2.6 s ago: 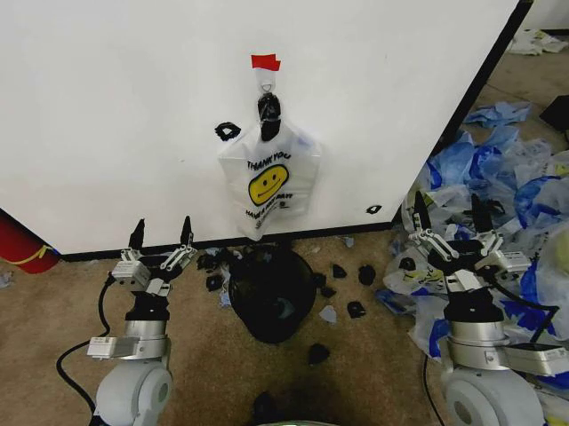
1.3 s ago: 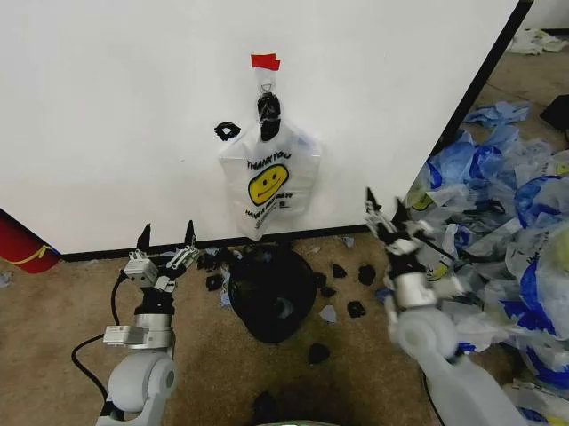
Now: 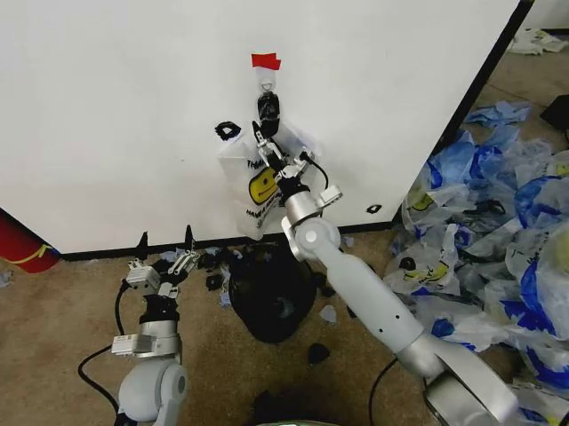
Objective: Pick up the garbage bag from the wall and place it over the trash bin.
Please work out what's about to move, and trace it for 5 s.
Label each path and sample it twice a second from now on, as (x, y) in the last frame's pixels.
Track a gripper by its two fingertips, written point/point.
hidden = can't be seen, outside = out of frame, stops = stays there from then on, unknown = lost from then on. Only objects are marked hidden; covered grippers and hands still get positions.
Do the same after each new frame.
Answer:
robot's left gripper: (146, 233)/(186, 226) (146, 234)/(187, 227) (148, 236)/(189, 228) (149, 237)/(190, 230) (150, 239)/(190, 232) (150, 241)/(190, 234) (152, 243)/(192, 235) (154, 243)/(194, 235) (156, 242)/(196, 234) (157, 241)/(196, 233) (160, 239)/(199, 233)
robot's right gripper: (271, 135)/(257, 121) (274, 132)/(262, 117) (270, 127)/(257, 112) (268, 132)/(258, 121) (268, 130)/(264, 126) (271, 126)/(269, 124) (272, 126)/(272, 126) (276, 134)/(276, 134) (276, 154)/(276, 154) (281, 175)/(281, 175) (291, 202)/(291, 202)

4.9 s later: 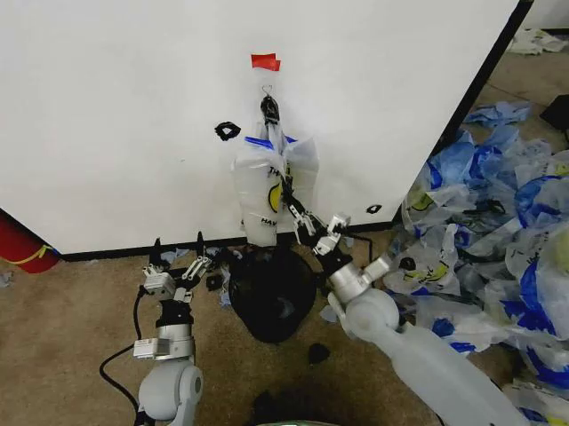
translucent smiley plastic bag with blue handles: (273, 183) (277, 182) (283, 193) (287, 202) (291, 211) (295, 220) (296, 219) (297, 219) (296, 218) (291, 218) (286, 218)
robot's left gripper: (160, 239)/(199, 233) (159, 237)/(199, 231) (157, 234)/(197, 230) (153, 230)/(193, 226) (148, 229)/(189, 225) (149, 227)/(190, 224) (147, 228)/(188, 225) (153, 225)/(195, 222) (150, 223)/(193, 221) (203, 220)/(237, 215) (253, 232)/(281, 228)
robot's right gripper: (290, 198)/(290, 198) (301, 217)/(300, 217) (311, 235)/(311, 235) (316, 252)/(316, 252) (319, 273)/(319, 273) (327, 287)/(327, 287) (328, 288)/(328, 288) (336, 256)/(336, 256) (334, 274)/(334, 274) (327, 273)/(327, 273) (312, 281)/(312, 281)

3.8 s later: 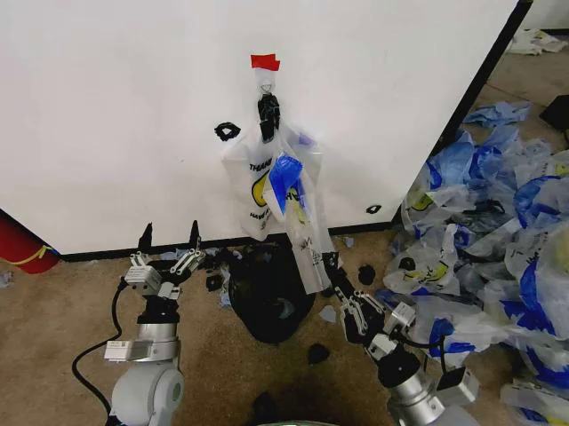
translucent smiley plastic bag with blue handles: (298, 218) (293, 218) (288, 218) (285, 217) (289, 218) (293, 218) (296, 218) (297, 219) stops
robot's left gripper: (152, 225)/(194, 222) (175, 221)/(214, 217) (239, 224)/(268, 218) (255, 229)/(283, 225) (256, 216)/(283, 212) (265, 210)/(292, 206) (263, 214)/(289, 212) (261, 215)/(287, 213) (262, 212)/(288, 209) (270, 208)/(285, 206) (273, 209)/(275, 208)
robot's right gripper: (333, 269)/(333, 269) (332, 273)/(332, 273) (316, 278)/(316, 278) (312, 282)/(312, 282) (313, 280)/(313, 280) (318, 276)/(318, 277) stops

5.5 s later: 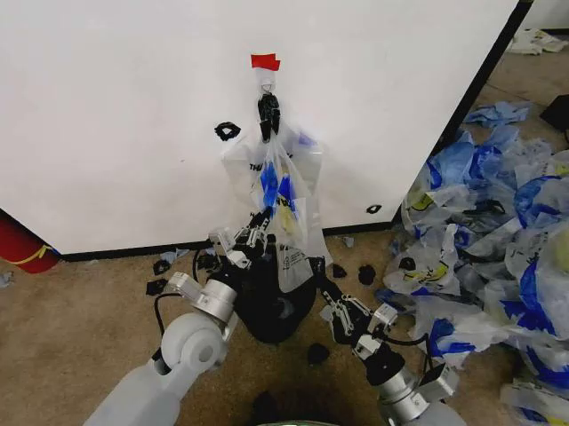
robot's left gripper: (266, 209)/(270, 208) (256, 206)/(261, 205) (243, 205)/(247, 205) (243, 207)/(258, 205) (244, 206)/(272, 203) (246, 198)/(274, 194) (255, 194)/(276, 191) (263, 191)/(269, 190) (263, 193)/(267, 192) (264, 191)/(264, 191) (256, 192)/(256, 192)

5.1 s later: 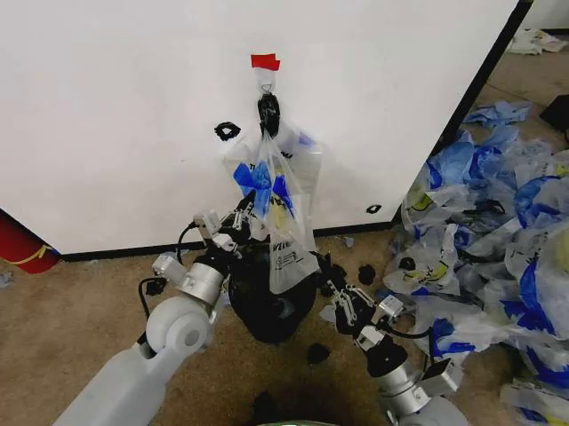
translucent smiley plastic bag with blue handles: (280, 215) (270, 217) (264, 222) (256, 232) (248, 243) (250, 246) (256, 246) (249, 247) (245, 248) (252, 248) (259, 247)
robot's left gripper: (253, 194)/(253, 194) (231, 199)/(231, 199) (221, 201)/(221, 201) (215, 205)/(215, 205) (219, 200)/(219, 200) (225, 201)/(226, 201) (232, 200)/(233, 200) (218, 198)/(218, 198) (220, 201)/(220, 201) (229, 203)/(229, 203) (238, 202)/(238, 202)
robot's right gripper: (326, 264)/(326, 264) (330, 259)/(330, 259) (337, 257)/(337, 257) (341, 254)/(341, 254) (354, 241)/(349, 242) (362, 235)/(336, 247) (360, 231)/(329, 248) (402, 222)/(368, 227) (428, 262)/(384, 258) (371, 238)/(332, 256) (379, 240)/(340, 260)

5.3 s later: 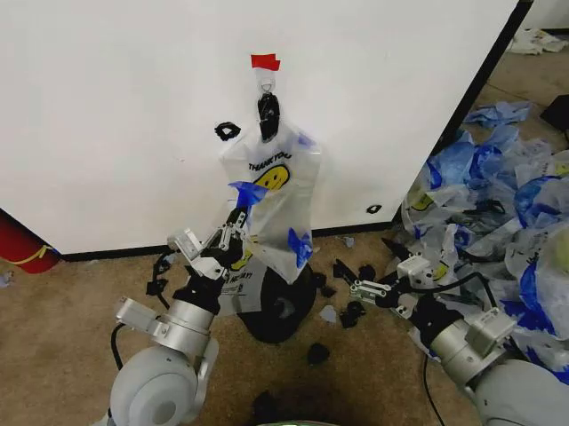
translucent smiley plastic bag with blue handles: (263, 247) (267, 247) (271, 247) (277, 250) (279, 253) (278, 255) (278, 257) stops
robot's left gripper: (247, 199)/(247, 199) (249, 194)/(249, 194) (253, 200)/(253, 200) (261, 203)/(261, 203) (262, 211)/(262, 211) (261, 213)/(261, 213) (259, 216)/(259, 215) (262, 218)/(262, 218) stops
robot's right gripper: (381, 240)/(343, 259) (360, 237)/(327, 256) (364, 244)/(330, 261) (358, 271)/(329, 275) (331, 278)/(304, 274) (329, 283)/(302, 276) (331, 282)/(306, 274) (328, 282)/(305, 274) (323, 279)/(305, 274) (315, 280)/(308, 278) (318, 280)/(313, 279)

